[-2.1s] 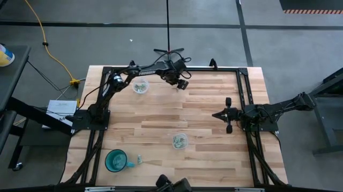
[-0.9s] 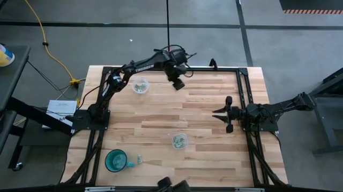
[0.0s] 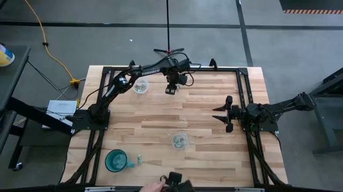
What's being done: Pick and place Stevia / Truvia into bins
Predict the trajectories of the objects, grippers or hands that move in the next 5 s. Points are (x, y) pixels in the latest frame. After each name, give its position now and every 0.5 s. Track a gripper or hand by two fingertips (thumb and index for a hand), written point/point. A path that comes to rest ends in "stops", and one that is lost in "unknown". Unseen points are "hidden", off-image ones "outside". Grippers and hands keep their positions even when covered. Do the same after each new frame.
green sweetener packet: (178, 86) hidden (176, 87) (175, 87) (174, 87) hidden hidden hidden hidden (139, 87) hidden
human hand: (163, 180)/(165, 188) (165, 179)/(167, 186) outside outside (162, 184)/(164, 190) (161, 183)/(163, 190) (159, 184)/(162, 190) (155, 189)/(158, 191) outside outside outside
robot's left gripper: (175, 82)/(173, 88) (178, 82)/(180, 88) (177, 84)/(180, 89) (177, 85)/(179, 88) (174, 83)/(176, 90) (174, 83)/(175, 89) (172, 85)/(173, 89) (163, 82)/(163, 83) (162, 83)/(162, 84) (145, 86)/(145, 86) (142, 82)/(146, 87)

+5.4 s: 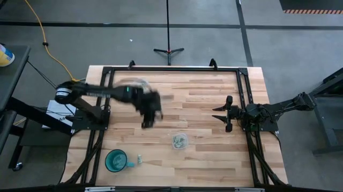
green sweetener packet: (140, 159) hidden hidden hidden hidden hidden hidden hidden hidden hidden (141, 88)
robot's left gripper: (155, 115)/(155, 122) (143, 144)/(145, 156) (140, 151)/(142, 162) (138, 153)/(140, 163) (140, 154)/(141, 161) (144, 154)/(144, 156) (146, 110)/(146, 110) (142, 86)/(142, 87) (142, 80)/(144, 84) (166, 100)/(166, 101) (149, 108)/(148, 109)

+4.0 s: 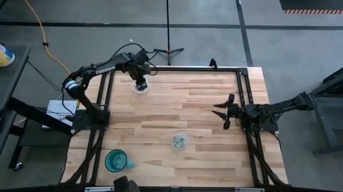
robot's left gripper: (142, 80)/(144, 84) (166, 100)/(166, 101) (149, 108)/(148, 109) (134, 107)/(134, 108) (133, 107)/(133, 108) (133, 109)/(133, 110) (136, 112)/(136, 112) stops

